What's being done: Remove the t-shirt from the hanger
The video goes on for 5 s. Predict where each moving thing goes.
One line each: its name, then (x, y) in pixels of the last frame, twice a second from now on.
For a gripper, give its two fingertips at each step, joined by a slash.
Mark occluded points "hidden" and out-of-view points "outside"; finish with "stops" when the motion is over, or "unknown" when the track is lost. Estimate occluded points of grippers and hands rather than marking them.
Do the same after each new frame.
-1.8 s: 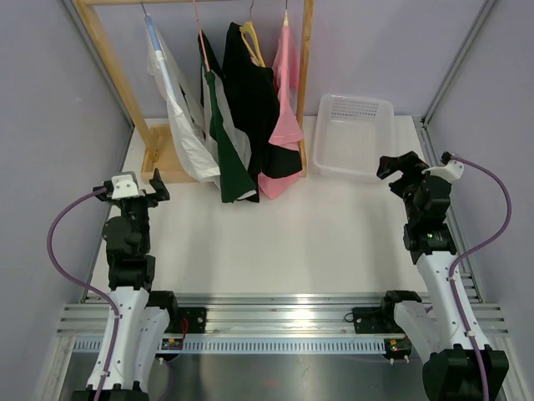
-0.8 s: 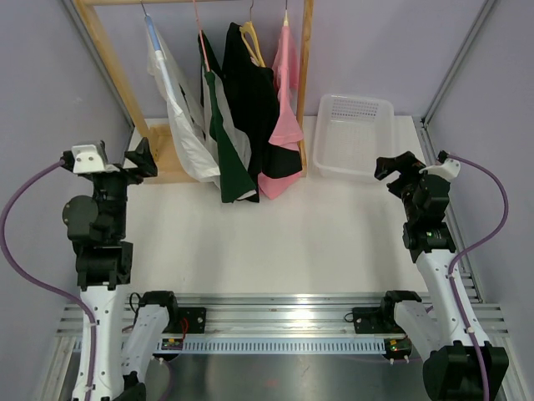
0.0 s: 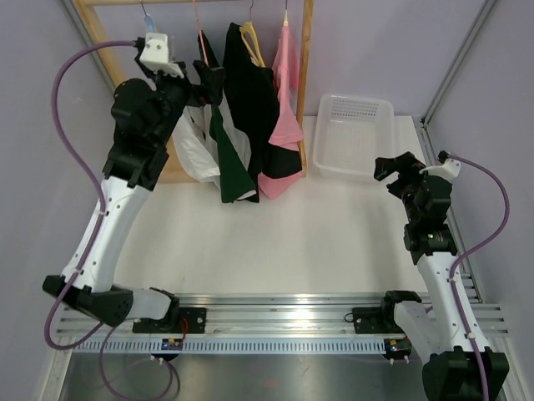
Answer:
green and white t-shirt: (225, 132) (225, 132) (225, 132) (217, 129) (197, 123) (181, 123) (178, 124) stops
thin pink hanger: (203, 42) hidden hidden hidden hidden hidden hidden (137, 42) stops
white t-shirt: (184, 115) (184, 115) (184, 115) (179, 115) (156, 114) (130, 109) stops
light blue hanger: (156, 45) (156, 45) (156, 45) (155, 45) hidden hidden hidden (117, 45) stops
robot's left gripper: (186, 63)/(223, 67) (200, 36)/(237, 37) (189, 42)/(216, 41) (194, 45)/(195, 45) (158, 43)/(159, 43) (121, 48)/(138, 43) (120, 39)/(152, 33) (133, 48)/(174, 43) (157, 51)/(197, 49) (197, 56)/(235, 56) (224, 39)/(261, 46)

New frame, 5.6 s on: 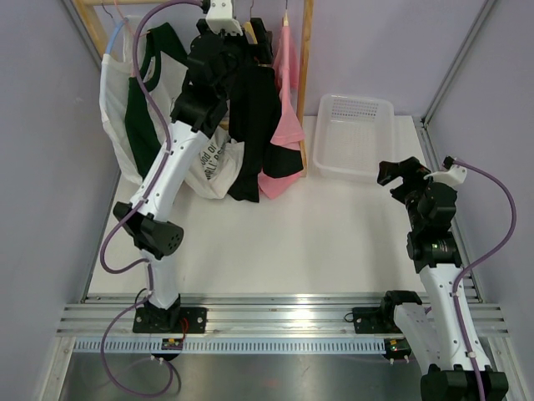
black t-shirt: (255, 117) (255, 117) (246, 119) (223, 113) (205, 116) (188, 120) (180, 121) stops
yellow hanger: (251, 42) (251, 42) (245, 42) (206, 42) (181, 43) (157, 44) (146, 46) stops
green and white t-shirt: (176, 122) (176, 122) (175, 122) (170, 122) (166, 122) (163, 122) stops
robot's left gripper: (234, 33)/(269, 32) (241, 47)/(267, 45) (242, 46)/(251, 46) (203, 44)/(205, 43) (146, 48)/(147, 47) (120, 51)/(145, 41) (113, 55)/(151, 45) (127, 84)/(163, 79) (153, 92)/(187, 92) (140, 109)/(173, 105) (134, 114)/(169, 111)
robot's right gripper: (383, 163)/(405, 177) (383, 164)/(406, 179) (384, 164)/(407, 178) (384, 164)/(407, 178) (383, 164)/(406, 178) (382, 164)/(405, 178) (380, 164)/(402, 178) (374, 139)/(396, 151) (340, 83)/(364, 89) (331, 60)/(354, 67) (321, 58)/(344, 64)

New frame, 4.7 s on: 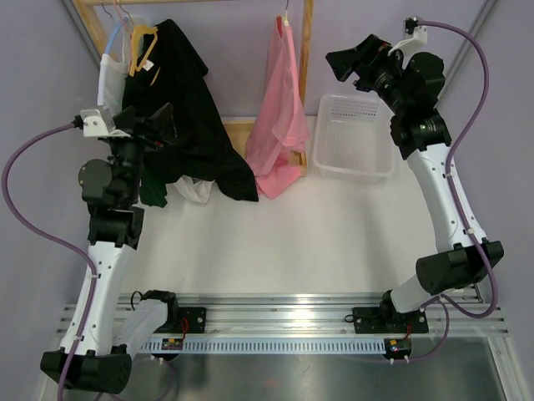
pink t-shirt: (278, 122) (278, 122) (278, 122) (278, 122) (282, 120) (279, 119) (275, 116) (275, 113) (279, 115) (280, 140) (268, 162)
cream hanger: (286, 40) (286, 40) (286, 40) (287, 40) (289, 41) (282, 39) (273, 37) (272, 35) (277, 38) (267, 84) (253, 122)
robot's left gripper: (134, 107)/(168, 103) (137, 113)/(173, 111) (141, 119)/(177, 120) (149, 124)/(184, 126) (153, 125)/(187, 127) (156, 124)/(190, 127) (160, 125)/(193, 128) (164, 125)/(197, 128) (162, 121)/(196, 124) (157, 119)/(190, 119) (184, 134)/(213, 137)
robot's right gripper: (328, 56)/(351, 62) (316, 54)/(339, 59) (287, 40)/(318, 43) (282, 47)/(308, 50) (292, 51)/(295, 51) (282, 49)/(287, 49) (275, 52)/(279, 52) (275, 46)/(279, 46) (282, 50)/(286, 49) (286, 88)/(289, 87) (259, 142)/(263, 141)

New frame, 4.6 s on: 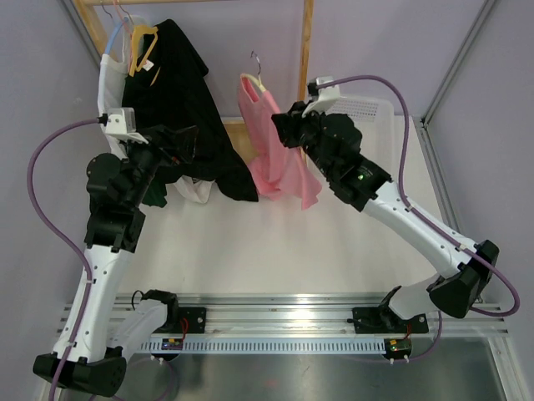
pink t-shirt: (279, 150) (263, 167) (268, 168) (261, 170) (254, 172) (250, 174) (247, 176) (245, 178) stops
cream hanger: (262, 102) (250, 130) (246, 136) (232, 142) (222, 146) (217, 148) (211, 151) (207, 153) stops
robot's left gripper: (165, 126)/(196, 126) (195, 137)/(223, 139) (194, 143)/(223, 144) (190, 142)/(218, 144) (190, 142)/(211, 141) (183, 140)/(198, 138) (182, 139)/(199, 137) (188, 138)/(197, 136) (188, 136)/(192, 135) stops
robot's right gripper: (274, 115)/(278, 115) (255, 147)/(259, 146) (246, 155)/(250, 153) (229, 161)/(233, 159) (217, 171)/(221, 169) (213, 171)/(217, 169) (209, 175)/(212, 173) (204, 177)/(208, 175) (199, 181)/(203, 179) stops

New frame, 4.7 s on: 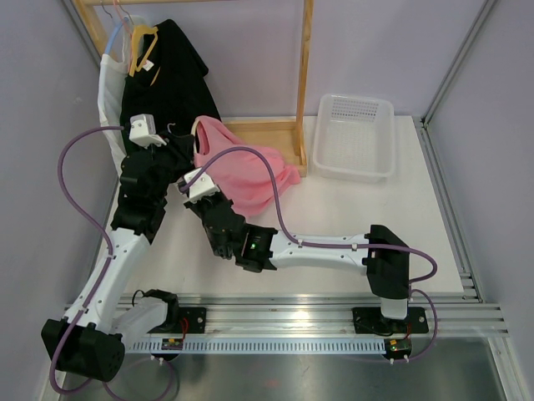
pink t-shirt: (242, 180) (241, 180) (240, 180) (239, 182) (233, 187) (229, 192) (228, 198) (228, 200) stops
cream hanger: (205, 155) (205, 155) (204, 155) (204, 154) (206, 156) (218, 162) (224, 167) (227, 169) (228, 170) (232, 171) (235, 173)
robot's left gripper: (185, 136)/(192, 135) (188, 136)/(191, 136) (191, 136)/(191, 136) (189, 137)/(190, 137) (195, 141)/(196, 141) (209, 150)/(210, 150) (217, 157)/(218, 158) (221, 160)/(221, 161) (221, 161)/(221, 161) (225, 165)/(226, 165) (226, 168)/(227, 169)
robot's right gripper: (201, 179)/(205, 177) (200, 180)/(204, 178) (199, 180)/(203, 178) (190, 186)/(203, 179) (217, 173)/(236, 165) (263, 143)/(286, 138) (245, 156)/(266, 148) (248, 144)/(267, 140) (262, 142)/(267, 141) (286, 136)/(286, 136) (304, 135)/(304, 135)

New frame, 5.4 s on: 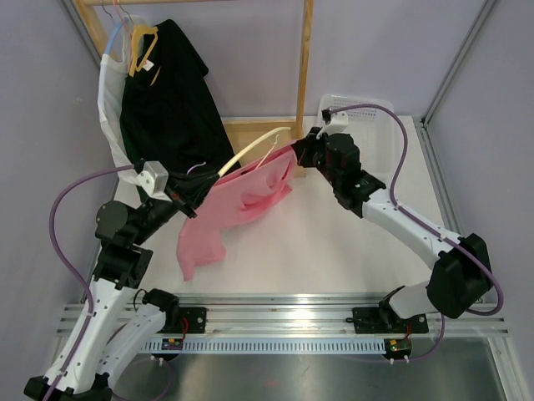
pink t-shirt: (231, 206) (230, 209) (230, 202) (229, 198) (227, 215) (227, 232) (227, 235) (240, 232) (273, 219) (323, 145) (346, 99)
cream hanger: (229, 172) (226, 161) (224, 140) (222, 127) (213, 121) (202, 127) (206, 163) (206, 168) (208, 173) (209, 176) (211, 179)
robot's left gripper: (217, 172)/(217, 173) (214, 169)/(214, 169) (210, 139)/(210, 140) (199, 125)/(199, 125) (187, 126)/(187, 126) (175, 123)/(176, 123) (191, 148)/(192, 148) (192, 151)/(193, 151) (196, 151)/(197, 151) (200, 153)/(201, 153) (203, 155)/(204, 155)
robot's right gripper: (296, 143)/(296, 143) (262, 170)/(262, 170) (238, 198)/(251, 179) (232, 211)/(242, 187) (221, 217)/(221, 214) (225, 220)/(225, 219) (232, 231)/(249, 213) (254, 228)/(257, 225) (293, 193)/(293, 193) (319, 109)/(319, 109) (363, 36)/(363, 36)

